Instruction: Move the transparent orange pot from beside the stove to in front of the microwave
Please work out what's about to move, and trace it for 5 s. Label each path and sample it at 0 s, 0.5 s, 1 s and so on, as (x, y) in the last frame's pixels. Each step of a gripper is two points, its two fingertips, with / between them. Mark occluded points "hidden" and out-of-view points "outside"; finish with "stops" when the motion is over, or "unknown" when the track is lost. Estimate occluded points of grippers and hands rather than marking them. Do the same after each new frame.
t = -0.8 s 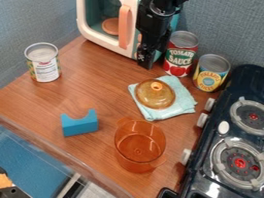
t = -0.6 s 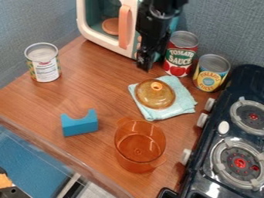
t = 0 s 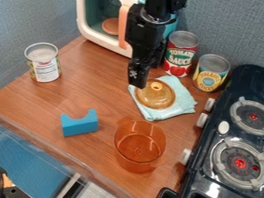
transparent orange pot: (140, 145) (140, 145) (139, 143) (139, 141) (138, 139) (134, 103) (123, 72) (108, 56) (107, 65) stops
black robot gripper: (137, 87)/(154, 67) (124, 134)/(145, 110) (118, 145)/(137, 128) (113, 156)/(130, 146) (107, 166)/(122, 164) (106, 130)/(120, 126) (102, 99)/(114, 95) (98, 79)/(104, 77) (102, 85)/(107, 82) (102, 86)/(107, 73) (101, 78)/(107, 63)

